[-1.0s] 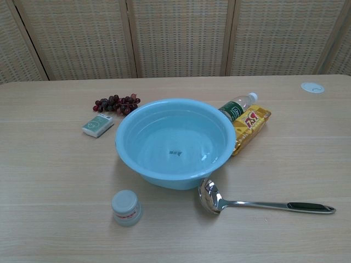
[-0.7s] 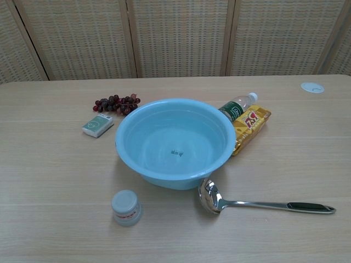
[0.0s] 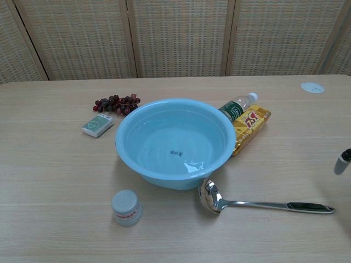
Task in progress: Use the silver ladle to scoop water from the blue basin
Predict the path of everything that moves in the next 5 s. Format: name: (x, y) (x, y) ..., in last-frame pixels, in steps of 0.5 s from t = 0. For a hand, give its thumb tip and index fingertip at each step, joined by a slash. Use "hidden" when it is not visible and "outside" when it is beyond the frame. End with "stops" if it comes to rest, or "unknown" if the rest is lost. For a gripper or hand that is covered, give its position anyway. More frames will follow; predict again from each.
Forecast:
silver ladle with black handle: (258, 204) (258, 204) (258, 204) (258, 204) (258, 203) (262, 209) (272, 215) (280, 210) (278, 188) (259, 147) (212, 116)
five-fingered robot hand: (350, 208)/(338, 173) (310, 208)/(302, 185) (292, 209)/(286, 190) (295, 212)/(289, 197) (295, 212)/(291, 201) (300, 215)/(296, 206) (313, 214)/(309, 205) (328, 208)/(321, 198) (330, 185)/(322, 175) (310, 134)/(302, 125) (254, 95)/(250, 88)

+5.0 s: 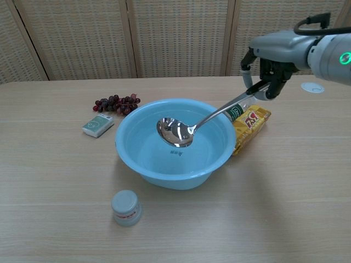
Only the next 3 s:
silver ladle with black handle: (212, 116) (205, 107) (208, 115) (214, 124) (213, 119) (203, 105) (206, 98)
five-fingered robot hand: (254, 95)/(250, 88) (241, 83)/(237, 77) (241, 92)/(235, 85) (247, 103)/(240, 96) (246, 99)/(240, 91) (240, 81)/(235, 74) (244, 72)/(241, 65)

